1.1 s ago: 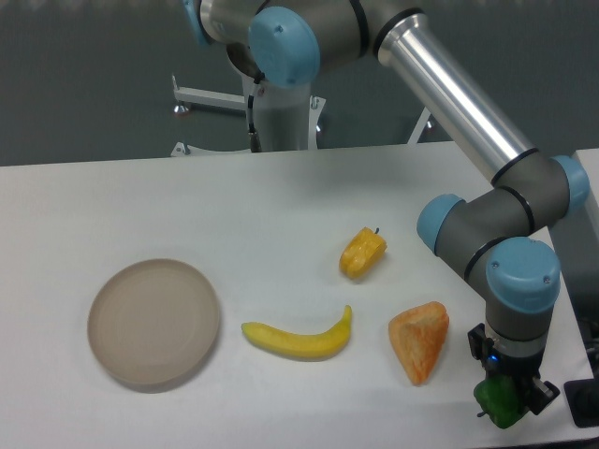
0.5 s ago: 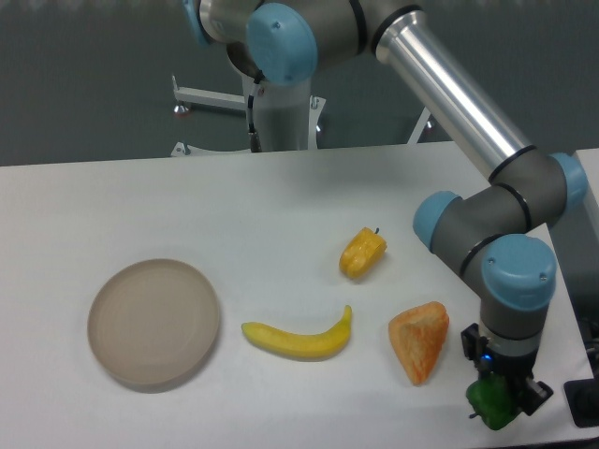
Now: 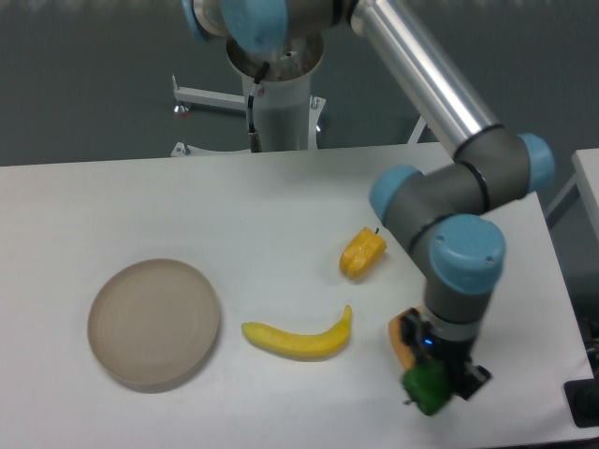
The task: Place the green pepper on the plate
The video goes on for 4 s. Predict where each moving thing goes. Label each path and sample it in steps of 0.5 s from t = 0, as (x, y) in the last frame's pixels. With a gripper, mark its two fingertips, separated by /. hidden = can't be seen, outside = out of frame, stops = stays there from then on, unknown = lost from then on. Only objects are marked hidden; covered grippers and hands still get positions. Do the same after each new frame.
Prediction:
green pepper: (429, 385) (330, 340) (214, 305) (179, 310) (151, 316) (151, 324) stops
gripper: (447, 390)/(428, 372) (349, 345)/(330, 328) (230, 305)/(210, 291) (173, 293)/(152, 283) (165, 317)/(144, 308) (164, 323)/(147, 311) (166, 325)/(149, 313) (167, 324)/(149, 311) (171, 325)/(146, 308)

